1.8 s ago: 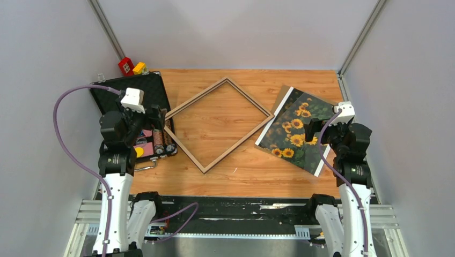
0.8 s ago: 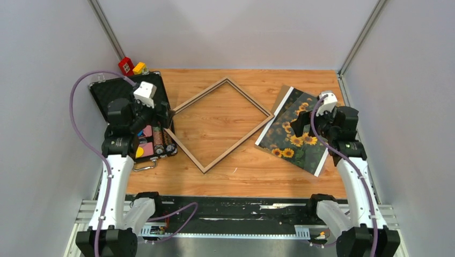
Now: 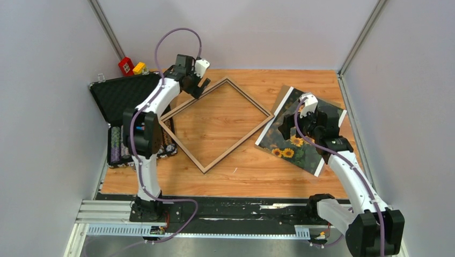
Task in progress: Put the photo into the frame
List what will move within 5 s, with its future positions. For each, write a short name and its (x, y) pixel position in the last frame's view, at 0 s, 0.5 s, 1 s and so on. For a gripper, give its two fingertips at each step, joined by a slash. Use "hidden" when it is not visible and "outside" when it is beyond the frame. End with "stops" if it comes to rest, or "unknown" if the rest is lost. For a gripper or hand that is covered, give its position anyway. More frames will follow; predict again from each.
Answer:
robot's left gripper: (185, 84)/(199, 94) (189, 102)/(198, 110) (191, 106)/(194, 108) (180, 109)/(184, 110) (182, 115)/(186, 115) (186, 123)/(190, 123) (179, 113)/(197, 114) (230, 96)/(245, 105) (264, 111)/(276, 121) (275, 115)/(287, 124) (276, 118)/(288, 127)
robot's right gripper: (279, 128)/(297, 120) (279, 128)/(298, 121) (279, 128)/(298, 120) (279, 128)/(298, 120) (279, 128)/(298, 120) (281, 127)/(300, 120) (300, 125)/(322, 123) (322, 134)/(342, 143) (335, 142)/(353, 155) (332, 147)/(348, 161) (331, 143)/(346, 157)

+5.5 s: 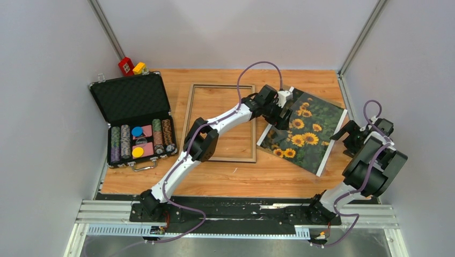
clear plastic sheet: (302, 129) (302, 129) (303, 129) (304, 128) (304, 128) (304, 126) (306, 121) (306, 113) (284, 101) (265, 95) (249, 90)
robot's left gripper: (277, 122)/(289, 130) (275, 126)/(286, 134) (271, 129)/(282, 137) (271, 129)/(282, 137) (270, 130)/(281, 138) (268, 134)/(278, 142) (257, 114)/(268, 123) (244, 106)/(255, 114) (221, 97)/(233, 103) (205, 97)/(217, 99) (208, 98)/(217, 100)
robot's right gripper: (331, 138)/(344, 152) (329, 133)/(341, 145) (329, 128)/(338, 138) (324, 126)/(330, 134) (321, 129)/(323, 132) (323, 127)/(323, 127) (324, 119)/(324, 119) (327, 106)/(327, 106) (301, 100)/(301, 100) (276, 92)/(276, 92) (268, 86)/(268, 86)

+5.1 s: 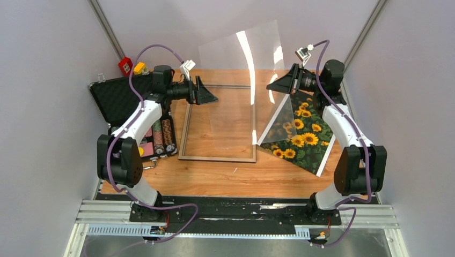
clear plastic sheet: (246, 89) (245, 92) (244, 93) (244, 95) (244, 97) (240, 103) (228, 116) (225, 119) (222, 119) stops
robot's left gripper: (210, 98)/(218, 99) (214, 100)/(218, 100) (215, 100)/(217, 100) (216, 100)/(216, 100) (216, 102)/(216, 102) (213, 105)/(213, 105) (208, 118)/(208, 118) (205, 119)/(205, 119) (203, 112)/(203, 112) stops
robot's right gripper: (267, 86)/(267, 86) (267, 90)/(267, 90) (267, 92)/(267, 92) (267, 94)/(267, 94) (267, 96)/(268, 96) (267, 98)/(273, 100) (267, 106)/(276, 107) (267, 109)/(277, 108) (266, 108)/(276, 108) (256, 107)/(266, 107) (252, 108)/(261, 108)

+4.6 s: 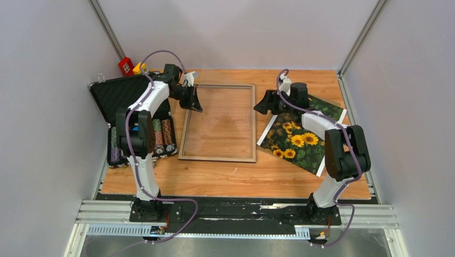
robot's right gripper: (255, 108)/(265, 107) (252, 108)/(261, 108) (252, 111)/(260, 111) (252, 112)/(259, 113) stops

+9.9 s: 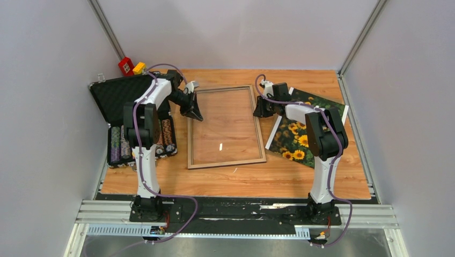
robot's left gripper: (203, 120)/(203, 120) (202, 122)/(202, 122) (200, 124)/(203, 123) (198, 126)/(205, 123) (194, 127)/(205, 123) stops
robot's right gripper: (254, 115)/(257, 114) (254, 115)/(257, 114) (254, 115)/(256, 114) (253, 115)/(256, 114) (253, 115)/(255, 115) (253, 115)/(255, 115) (250, 117)/(256, 115) (244, 114)/(254, 111) (226, 113)/(235, 107) (212, 121)/(220, 114) (212, 124)/(219, 117)

